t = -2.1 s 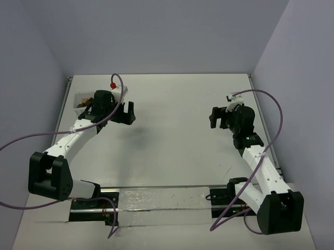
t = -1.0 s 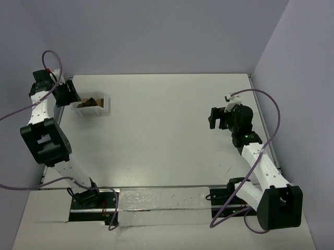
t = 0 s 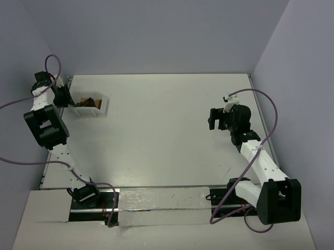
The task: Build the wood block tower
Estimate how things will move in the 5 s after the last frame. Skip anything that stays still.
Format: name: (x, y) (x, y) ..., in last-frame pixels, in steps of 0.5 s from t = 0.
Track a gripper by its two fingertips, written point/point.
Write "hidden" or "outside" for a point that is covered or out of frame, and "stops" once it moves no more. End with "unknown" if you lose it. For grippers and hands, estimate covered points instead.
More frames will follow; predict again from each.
translucent white bin: (89, 105) (95, 101) (121, 107) (131, 114) (133, 105) (146, 109) (150, 113) (150, 110) (140, 77) (100, 85) (81, 95)
dark brown arch block: (89, 102) (94, 98) (122, 106) (148, 129) (157, 139) (158, 140) hidden hidden (158, 140) stops
dark brown arch block: hidden hidden (119, 109) (135, 119) hidden hidden hidden hidden (152, 128) stops
dark brown rectangular block: (80, 105) (86, 102) (113, 105) (134, 119) hidden hidden hidden (146, 125) stops
tan rectangular block: (98, 104) (103, 99) (128, 112) (136, 115) hidden hidden hidden (150, 125) stops
small dark brown cube: hidden hidden (127, 108) (143, 113) (177, 116) hidden (177, 116) stops
light wood cube: (83, 100) (88, 97) (117, 99) (132, 111) hidden hidden hidden hidden (168, 131) stops
robot's left gripper: (69, 106)/(75, 104) (80, 101)/(80, 101) (107, 99)/(107, 99) (120, 102)/(120, 102) (130, 100)/(130, 101) (145, 105)/(146, 105) (150, 111)/(150, 112) (151, 109)/(151, 109) (137, 70)/(137, 71) (87, 81)/(88, 81) (65, 96)/(65, 96)

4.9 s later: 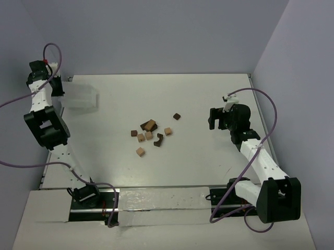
translucent white bin: (79, 96) (84, 95) (87, 94) stops
dark brown arch block: (158, 140) (158, 140) (158, 140) (158, 140) (158, 140) (158, 140) (158, 140) (158, 140) (160, 134) (164, 126) (165, 124)
robot's left gripper: (63, 95)/(63, 95) (71, 91)/(72, 91) (66, 89)/(78, 89) (93, 65)/(104, 70) (148, 120)/(151, 123) (156, 133)/(161, 137) (156, 137)/(162, 141) (159, 141)/(161, 143) (156, 125)/(157, 125) (165, 123)/(165, 123) (165, 124)/(165, 124)
robot's right gripper: (209, 119)/(225, 117) (207, 122)/(223, 118) (206, 121)/(222, 118) (206, 120)/(222, 116) (206, 120)/(222, 116) (206, 121)/(222, 117) (207, 121)/(223, 117) (207, 120)/(223, 117) (194, 117)/(208, 108) (165, 124)/(173, 107) (163, 133)/(169, 116)

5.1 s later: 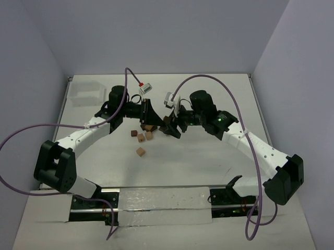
dark brown arch block: (165, 124) (165, 124) (181, 110) (181, 110) (167, 131) (163, 149) (176, 127) (172, 126) stops
small dark brown cube: hidden hidden (177, 116) (177, 116) (159, 130) hidden (155, 134) stops
light wood cube: (168, 131) (168, 131) (168, 131) (168, 131) (165, 143) (160, 158) stops
robot's left gripper: (165, 124)/(165, 124) (162, 123)/(166, 122) (136, 107)/(144, 106) (133, 108)/(141, 108) (131, 108)/(140, 108) (129, 107)/(138, 109) (128, 108)/(137, 113) (127, 108)/(136, 112) stops
robot's right gripper: (163, 132)/(168, 118) (163, 132)/(167, 120) (181, 112)/(190, 105) (180, 112)/(188, 105) (167, 136)/(170, 126) (165, 155)/(165, 144) (178, 133)/(177, 123) (174, 132)/(172, 122) (173, 132)/(172, 123) (173, 133)/(171, 123) (169, 132)/(168, 118)

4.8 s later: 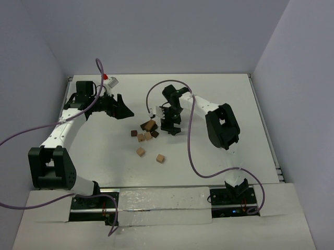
dark brown arch block: (152, 128) (152, 128) (152, 128) (152, 128) (152, 128) (152, 128) (152, 128) (152, 128) (152, 128) (152, 127) (148, 114)
tan rectangular block: (150, 125) (150, 125) (150, 125) (150, 125) (150, 125) (145, 126) (132, 127) (130, 130) stops
robot's left gripper: (125, 109)/(134, 114) (133, 109)/(143, 115) (142, 122)/(151, 127) (145, 121)/(152, 126) (146, 123)/(153, 128) (145, 123)/(148, 125) (129, 128)/(133, 130) (134, 123)/(142, 129) (149, 123)/(153, 127) (152, 127)/(154, 129) (154, 127)/(154, 127)
robot's right gripper: (173, 135)/(171, 122) (171, 109)/(175, 93) (186, 124)/(196, 114) (185, 120)/(196, 110) (184, 120)/(195, 110) (184, 120)/(195, 110) (184, 120)/(194, 110) (184, 120)/(194, 109) (185, 121)/(195, 110) (187, 121)/(198, 110) (189, 119)/(200, 107)

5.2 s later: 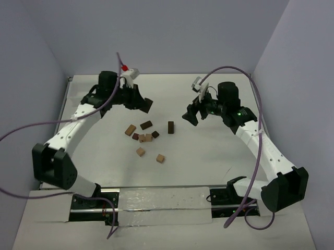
dark brown arch block: (146, 105) (148, 111) (149, 114) (150, 114) (163, 115) (192, 124) (185, 127) (179, 127) (177, 127) stops
robot's left gripper: (149, 105)/(149, 105) (150, 109)/(150, 109) (150, 112)/(150, 111) (150, 111)/(150, 111) (143, 113)/(150, 108) (135, 110)/(142, 108) (134, 110)/(140, 108) stops
robot's right gripper: (182, 116)/(192, 101) (153, 118)/(157, 99) (147, 124)/(149, 105) (148, 121)/(150, 107) (158, 120)/(159, 107) (191, 130)/(190, 118) (184, 134)/(183, 123) (180, 133)/(179, 124) (179, 133)/(178, 123) (179, 133)/(178, 123) (177, 134)/(176, 124)

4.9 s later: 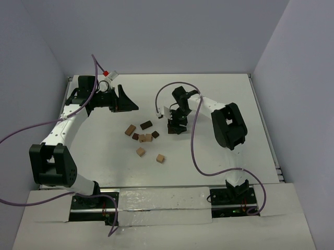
tan rectangular block: (130, 130) (130, 130) (130, 130) (130, 130) (130, 130) (130, 130) (130, 130) (130, 130) (130, 129) (130, 126) (135, 110)
robot's left gripper: (132, 109)/(138, 107) (131, 108)/(137, 107) (130, 109)/(136, 108) (130, 109)/(136, 108) (130, 109)/(136, 108) (129, 109)/(135, 108) (119, 109)/(131, 108) (118, 123)/(125, 123) (125, 128)/(133, 130) (127, 129)/(131, 130) (132, 109)/(136, 111)
robot's right gripper: (177, 134)/(176, 124) (175, 134)/(174, 124) (175, 134)/(174, 123) (175, 134)/(174, 123) (175, 135)/(173, 122) (175, 135)/(173, 121) (174, 126)/(172, 111) (185, 121)/(191, 105) (194, 122)/(204, 111) stops

